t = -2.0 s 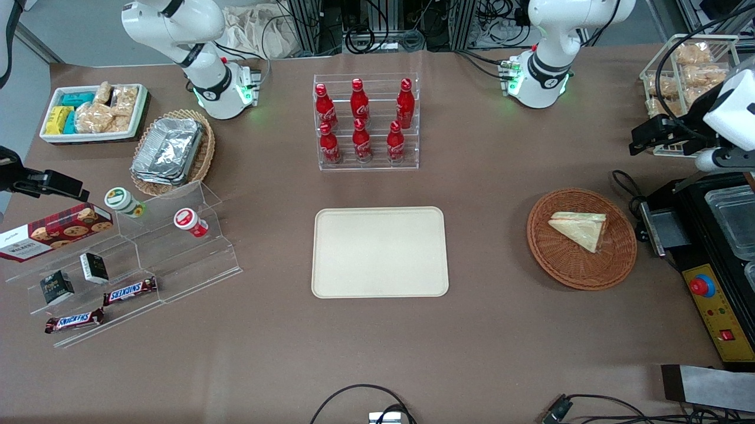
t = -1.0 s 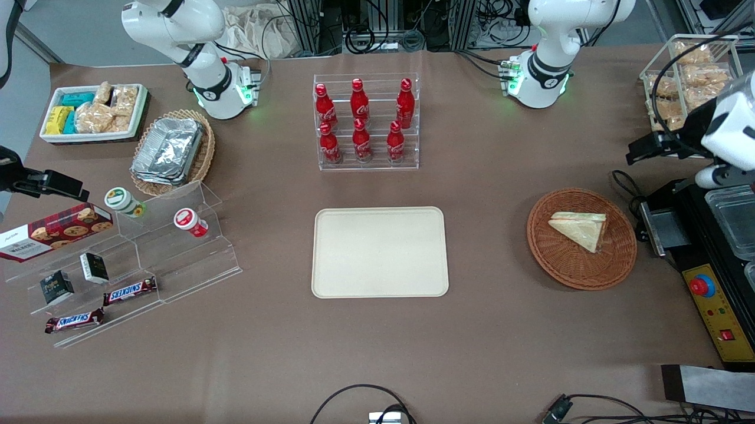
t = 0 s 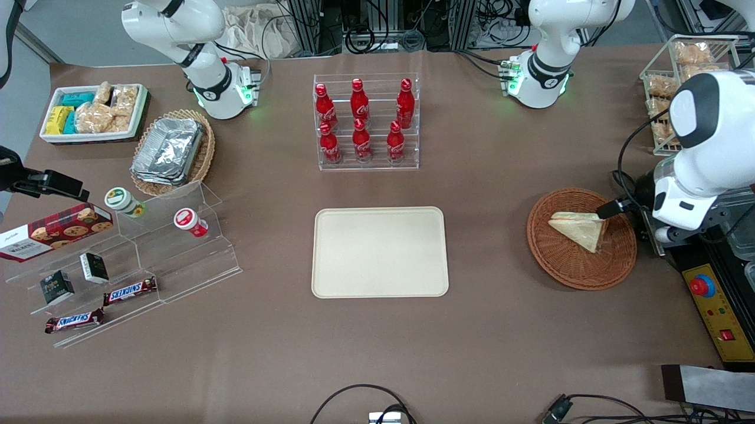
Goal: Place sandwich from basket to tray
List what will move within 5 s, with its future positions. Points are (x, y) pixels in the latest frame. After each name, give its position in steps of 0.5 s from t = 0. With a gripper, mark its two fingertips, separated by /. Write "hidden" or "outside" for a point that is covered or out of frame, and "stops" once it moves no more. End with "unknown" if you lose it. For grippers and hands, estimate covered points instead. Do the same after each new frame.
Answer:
wrapped triangular sandwich: (580, 228) (580, 228) (580, 228) (580, 228) (580, 228) (580, 228) (580, 228) (580, 228) (580, 228) (588, 221) (602, 206)
gripper: (600, 213)/(634, 199) (590, 226)/(618, 207) (591, 227)/(614, 205) (592, 232)/(613, 209) (588, 237)/(608, 213) (589, 239)/(607, 216) (585, 240)/(603, 217) (583, 238)/(600, 216) (587, 232)/(593, 224) (596, 225)/(603, 218) (612, 207)/(623, 203)

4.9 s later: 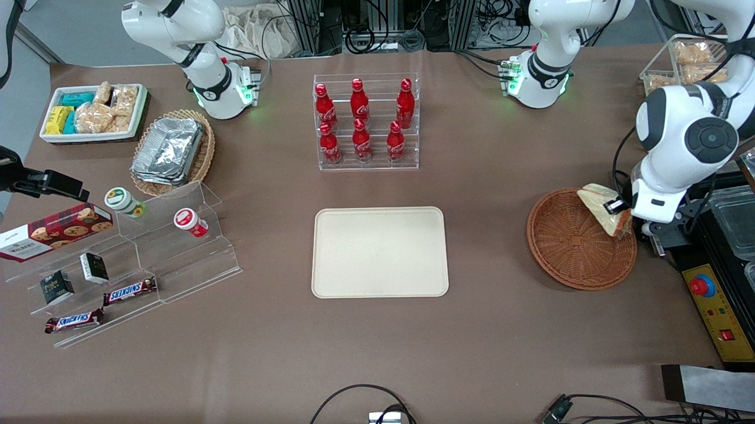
wrapped triangular sandwich: (605, 207) (590, 202) (556, 196) (519, 194) (479, 206) (447, 223) hidden hidden hidden hidden hidden
gripper: (612, 211)/(622, 205) (599, 199)/(611, 197) (554, 190)/(566, 191) (519, 182)/(531, 185) (479, 195)/(491, 197) (446, 212)/(458, 214) (429, 223)/(440, 224) (428, 235)/(439, 235) (421, 237)/(431, 238) (423, 241)/(433, 242) (413, 241)/(431, 241)

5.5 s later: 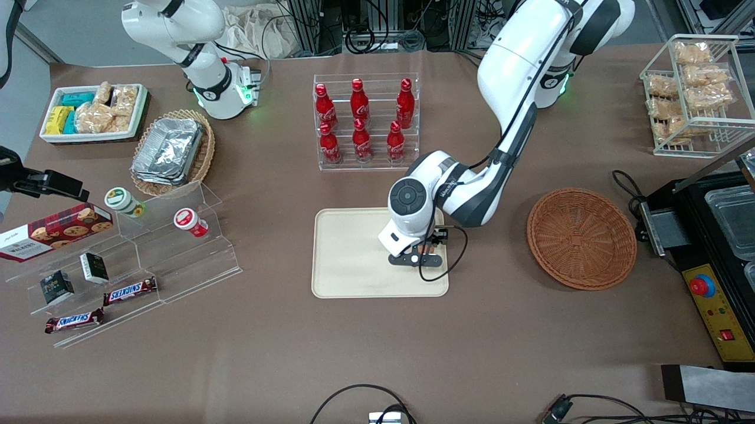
gripper: (409, 242)/(435, 243) (414, 249)/(441, 249) (428, 247)/(459, 246) (466, 251)/(502, 244) (498, 255)/(538, 243) (538, 252)/(581, 240) (576, 245)/(624, 236) (610, 232)/(660, 227) (648, 203)/(702, 202) (652, 196)/(705, 195) (648, 196)/(701, 195)

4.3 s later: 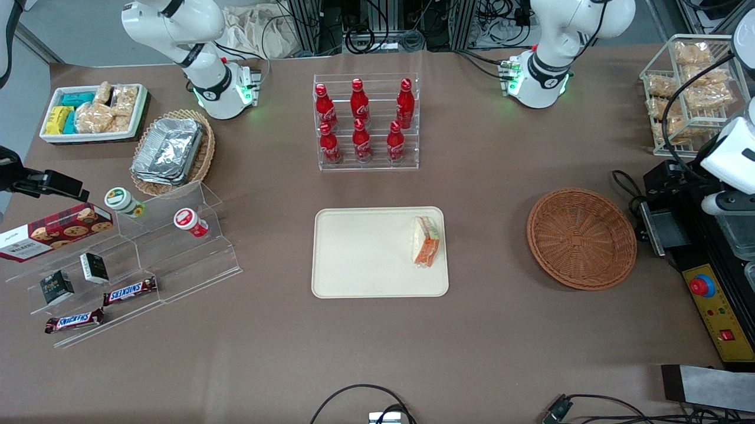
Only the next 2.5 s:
gripper: (650, 196)/(704, 196) (651, 196)/(704, 195) (647, 197)/(698, 197) (638, 198)/(688, 199) (623, 192)/(673, 194) (625, 187)/(674, 188)

